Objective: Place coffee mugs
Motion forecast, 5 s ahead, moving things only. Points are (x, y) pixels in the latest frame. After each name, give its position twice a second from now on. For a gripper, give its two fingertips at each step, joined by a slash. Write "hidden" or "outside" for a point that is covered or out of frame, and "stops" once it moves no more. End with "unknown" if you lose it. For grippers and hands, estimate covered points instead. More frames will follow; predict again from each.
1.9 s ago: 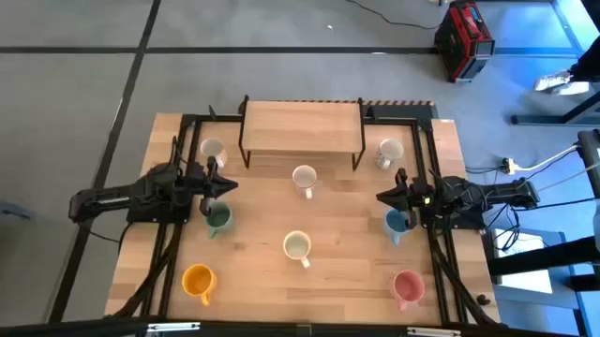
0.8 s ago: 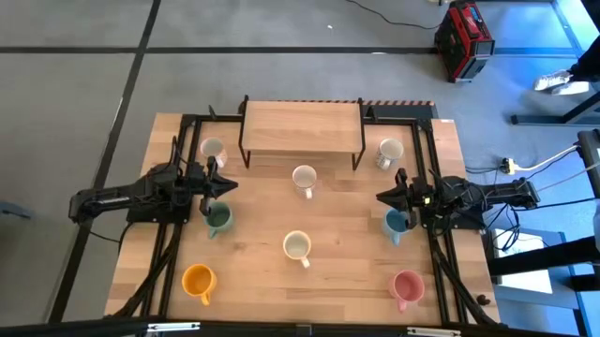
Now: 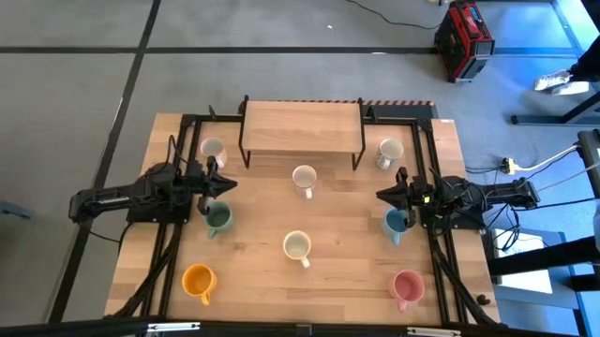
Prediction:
robot's left gripper: (237, 184)/(237, 185) (228, 166)/(227, 167) (252, 165)/(252, 166) (284, 170)/(284, 170) (307, 177)/(307, 178) (312, 193)/(313, 198) (310, 202)/(313, 209) (305, 198)/(309, 204) (308, 197)/(312, 203) (313, 194)/(317, 200) (313, 200)/(317, 207)

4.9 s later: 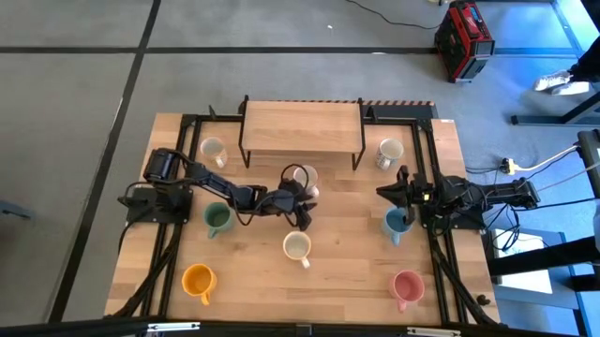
white patterned mug: (306, 181) (306, 181) (306, 181) (305, 181) (305, 181) (304, 182) (302, 181) (300, 180) (304, 176) (316, 165) (329, 151)
robot's left gripper: (313, 199)/(317, 205) (299, 187)/(302, 194) (301, 182)/(304, 190) (301, 179)/(303, 187) (301, 188)/(302, 196) (293, 188)/(295, 195) (293, 186)/(295, 193) (293, 186)/(295, 193) (291, 183)/(293, 190) (272, 171)/(273, 179) (268, 167)/(270, 175)
robot's right gripper: (377, 192)/(377, 191) (373, 193)/(373, 191) (355, 193)/(355, 191) (327, 206)/(330, 196) (313, 206)/(314, 196) (306, 206)/(306, 195) (296, 206)/(297, 196) (292, 197)/(292, 196) (292, 198)/(292, 197) (300, 201)/(300, 201) (328, 167)/(328, 167)

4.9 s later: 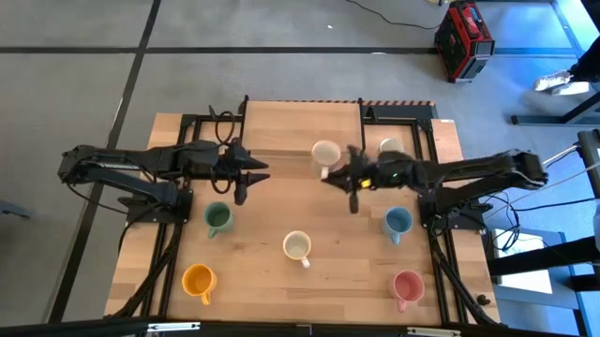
white patterned mug: (325, 157) (343, 125) (350, 105) stops
robot's left gripper: (268, 167)/(270, 176) (269, 166)/(270, 174) (269, 164)/(271, 172) (268, 162)/(271, 169) (268, 162)/(271, 169) (268, 162)/(271, 169) (268, 162)/(271, 170) (268, 162)/(271, 170) (270, 169)/(272, 177) (275, 194)/(275, 202) (278, 217)/(279, 225)
robot's right gripper: (322, 176)/(322, 176) (339, 139)/(339, 139) (345, 121)/(345, 121) (343, 121)/(343, 121) (346, 117)/(346, 117) (347, 117)/(347, 115) (350, 118)/(351, 112) (364, 123)/(365, 116) (347, 171)/(346, 163) (338, 224)/(337, 216) (327, 261)/(325, 252)

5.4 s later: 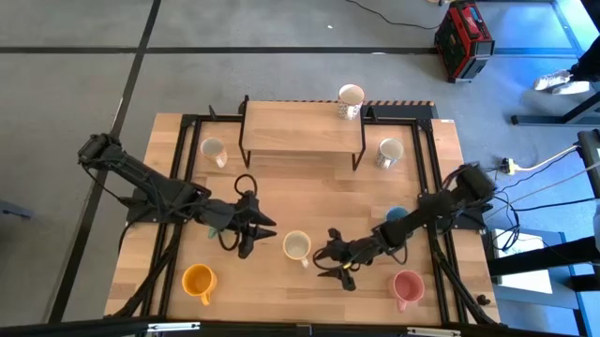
cream mug: (297, 247) (297, 247) (296, 247) (294, 246) (293, 246) (293, 246) (296, 245) (300, 241) (302, 237) (304, 228) (303, 201)
robot's left gripper: (276, 226)/(276, 234) (275, 226)/(276, 234) (276, 225)/(276, 233) (279, 237)/(280, 245) (269, 237)/(269, 245) (266, 239)/(267, 247) (284, 248)/(284, 255) (287, 247)/(287, 255) (285, 247)/(285, 255) (273, 224)/(272, 231) (259, 198)/(257, 205)
robot's right gripper: (317, 276)/(314, 262) (304, 278)/(302, 263) (297, 274)/(296, 262) (297, 273)/(296, 262) (297, 273)/(296, 262) (297, 272)/(296, 261) (297, 273)/(296, 262) (296, 268)/(296, 261) (295, 264)/(295, 263) (297, 252)/(297, 252) (288, 229)/(288, 228)

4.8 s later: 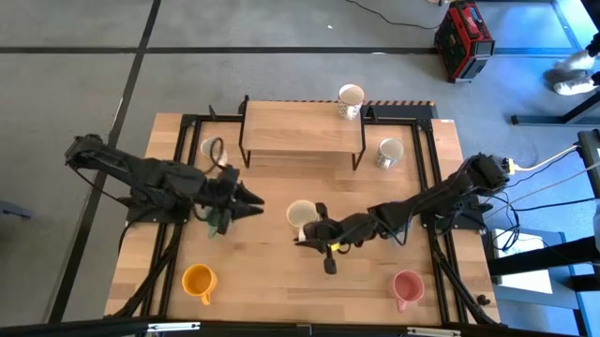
cream mug: (302, 217) (304, 176) (306, 134) (311, 112) (312, 123) stops
robot's left gripper: (264, 203)/(263, 211) (256, 194)/(254, 202) (257, 189)/(255, 197) (258, 182)/(257, 190) (259, 176)/(259, 183) (259, 177)/(259, 184) (259, 177)/(259, 184) (259, 177)/(259, 184) (274, 160)/(276, 167) (308, 155)/(316, 165) (312, 144)/(324, 151)
robot's right gripper: (294, 242)/(294, 242) (285, 192)/(285, 192) (292, 150)/(292, 150) (301, 135)/(301, 135) (303, 143)/(303, 142) (303, 147)/(303, 145) (305, 149)/(306, 142) (318, 150)/(320, 142) (351, 153)/(354, 145) (382, 155)/(383, 145) (390, 157)/(391, 147)

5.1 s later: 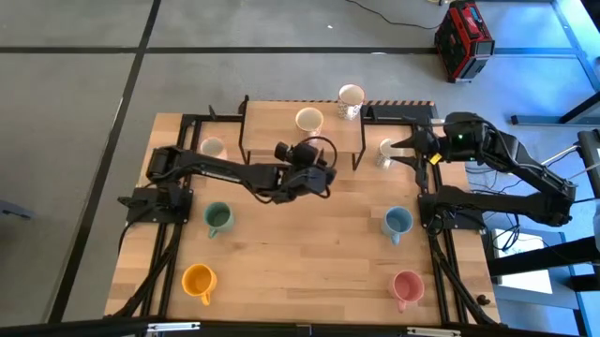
cream mug: (309, 124) (309, 124) (309, 123) (309, 122) (294, 131) (305, 130) (319, 129) (325, 123) (325, 117) (322, 106) (323, 101)
robot's left gripper: (310, 142)/(323, 148) (309, 137)/(321, 142) (308, 135)/(320, 140) (311, 137)/(319, 140) (314, 139)/(316, 140) (318, 142)/(319, 142) (332, 148)/(332, 149) (333, 147)/(333, 148) (327, 138)/(327, 139) (325, 123)/(325, 124) (328, 120)/(328, 121)

